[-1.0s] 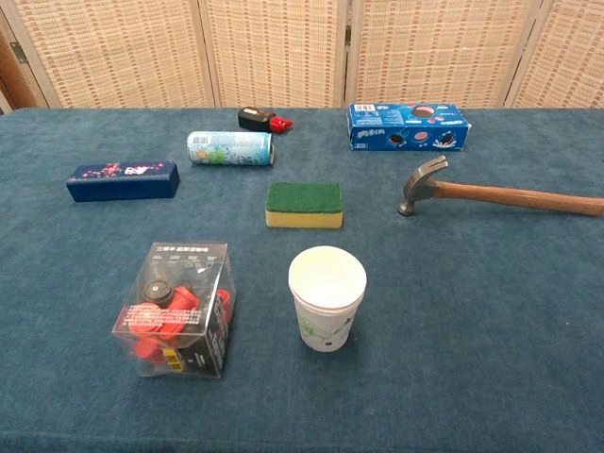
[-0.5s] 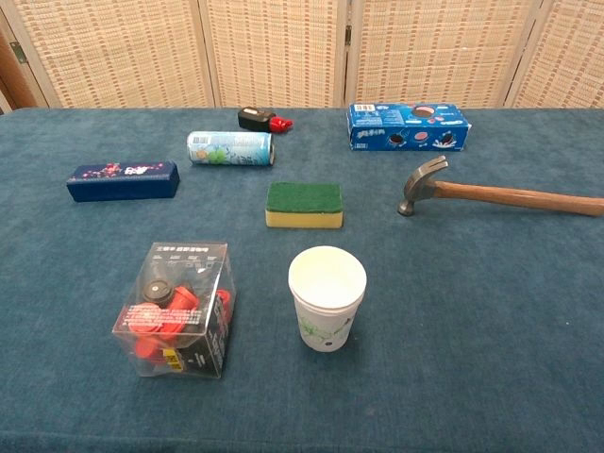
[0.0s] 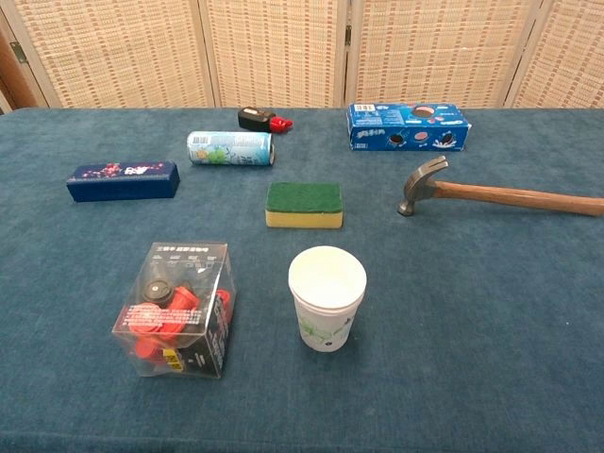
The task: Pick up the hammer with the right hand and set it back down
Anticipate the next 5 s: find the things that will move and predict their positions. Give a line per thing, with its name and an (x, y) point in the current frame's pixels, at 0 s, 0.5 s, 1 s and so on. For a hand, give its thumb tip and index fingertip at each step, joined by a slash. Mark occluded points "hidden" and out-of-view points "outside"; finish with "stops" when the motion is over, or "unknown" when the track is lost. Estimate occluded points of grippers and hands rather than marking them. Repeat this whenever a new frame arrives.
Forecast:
claw hammer with wooden handle: (500, 192) (500, 192) (500, 192) (500, 192) (500, 192) (500, 192) (501, 191) (502, 189) (501, 176) (503, 167) (491, 162)
five-fingered robot hand: outside (599, 176)/(557, 122) (513, 189)/(481, 149) (465, 201)/(441, 170) (455, 206)/(437, 180) (457, 203)/(443, 181) (460, 200)/(449, 180) (461, 195)/(451, 179) (475, 184)/(464, 171) (485, 176)/(471, 166) (470, 171)/(458, 159)

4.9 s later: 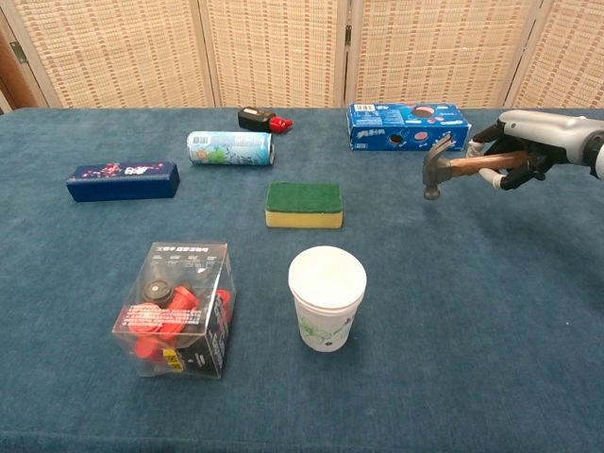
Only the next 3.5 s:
claw hammer with wooden handle: (502, 162) (447, 159) (397, 161) (404, 158) (437, 152) (466, 158) (494, 190) (494, 190)
five-fingered robot hand: (481, 172)/(469, 160) (423, 167)/(412, 156) (369, 170)/(360, 157) (374, 168)/(366, 155) (407, 162)/(399, 149) (438, 168)/(431, 156) (476, 161)/(457, 106) outside

